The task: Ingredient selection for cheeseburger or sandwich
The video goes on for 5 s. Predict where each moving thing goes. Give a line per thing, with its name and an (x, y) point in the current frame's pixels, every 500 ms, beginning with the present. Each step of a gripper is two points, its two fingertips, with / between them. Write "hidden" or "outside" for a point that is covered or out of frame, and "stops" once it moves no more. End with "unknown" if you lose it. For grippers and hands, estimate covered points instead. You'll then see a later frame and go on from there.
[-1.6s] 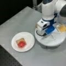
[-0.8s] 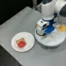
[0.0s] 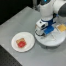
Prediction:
bread slice: (41, 26) hidden hidden hidden (42, 24) stops
yellow cheese slice: (62, 28) (62, 28) (62, 28) (63, 29) (63, 30) stops
robot gripper: (44, 36)/(50, 31) (44, 36)/(51, 31) (43, 36)/(51, 30) (42, 32)/(49, 28) (40, 29)/(48, 25) (37, 23)/(46, 22) (34, 17)/(43, 19) (33, 16)/(40, 18) (32, 15)/(38, 16) (32, 16)/(37, 15) (34, 17)/(38, 16)

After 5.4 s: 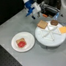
bread slice: (42, 24) (42, 24) (42, 24) (42, 24) (42, 24) (42, 24) (42, 25) (42, 25) (42, 25) (41, 24) (34, 26)
robot gripper: (35, 19)/(39, 17) (35, 20)/(40, 18) (37, 21)/(41, 19) (38, 22)/(42, 20) (38, 23)/(42, 20) (38, 23)/(43, 20) (39, 23)/(43, 21) (39, 22)/(43, 21) (40, 22)/(42, 22) (38, 21)/(41, 21) (32, 22)/(34, 23)

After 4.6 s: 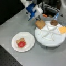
bread slice: (40, 24) (33, 26) (26, 29) (18, 31) (17, 33) (17, 36) (18, 38) (18, 39) (18, 40) (19, 41) (19, 41)
robot gripper: (38, 21)/(40, 21) (31, 23)/(33, 23) (23, 25)/(26, 26) (16, 27)/(18, 28) (15, 29)/(17, 30) (15, 32)/(17, 33) (15, 34)/(18, 35) (16, 35)/(18, 36) (16, 36)/(18, 37) (16, 37)/(19, 38) (17, 37)/(19, 37)

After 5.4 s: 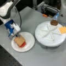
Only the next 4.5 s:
bread slice: (20, 41) (21, 42) (21, 43) stops
robot gripper: (17, 37)/(20, 38) (18, 38)/(20, 37) (18, 38)/(20, 37) (17, 38)/(20, 36) (15, 35)/(18, 34) (14, 32)/(18, 33) (17, 30)/(22, 33) (22, 26)/(28, 29) (28, 22)/(34, 25) (34, 18)/(39, 22)

